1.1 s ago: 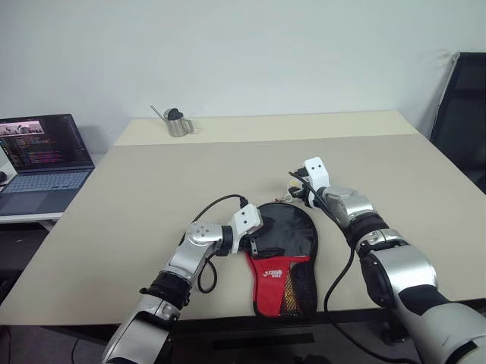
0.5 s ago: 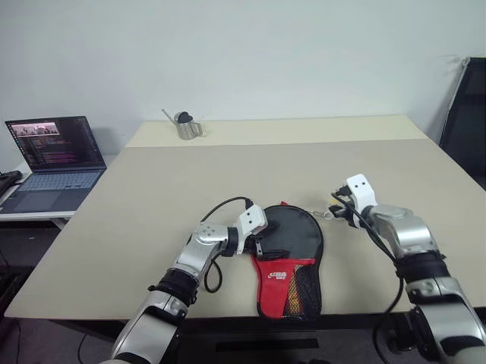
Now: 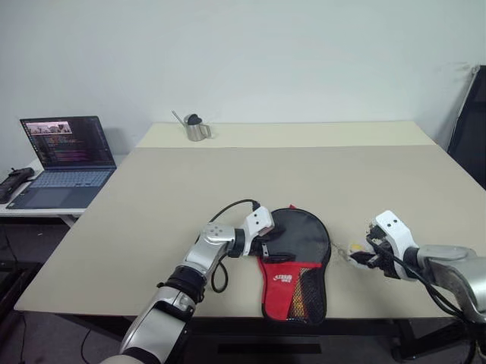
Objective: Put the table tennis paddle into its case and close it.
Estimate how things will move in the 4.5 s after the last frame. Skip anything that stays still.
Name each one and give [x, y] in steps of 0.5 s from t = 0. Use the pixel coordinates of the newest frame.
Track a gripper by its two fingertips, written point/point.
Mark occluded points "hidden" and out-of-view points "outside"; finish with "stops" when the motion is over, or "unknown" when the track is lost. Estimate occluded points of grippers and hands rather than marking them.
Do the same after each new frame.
red and black paddle case: [295, 262] [303, 268] [311, 274] [312, 276] [315, 280] [315, 281] [313, 281] [309, 279] [305, 278] [303, 275]
white and yellow plush zipper charm: [360, 255] [366, 285] [370, 316] [361, 338] [358, 359] [346, 362] [344, 362] [349, 361] [354, 359] [336, 354]
left gripper: [295, 257]/[286, 228] [303, 262]/[294, 232] [311, 267]/[302, 237] [312, 267]/[304, 237] [315, 270]/[307, 238] [318, 270]/[309, 238] [316, 269]/[308, 237] [310, 268]/[301, 237] [304, 267]/[294, 236] [297, 265]/[286, 235]
right gripper: [350, 256]/[358, 249] [354, 288]/[362, 279] [356, 321]/[364, 309] [349, 347]/[356, 332] [348, 362]/[354, 353] [337, 362]/[344, 358] [333, 354]/[340, 348] [332, 328]/[342, 313] [332, 302]/[343, 278] [327, 271]/[341, 248]

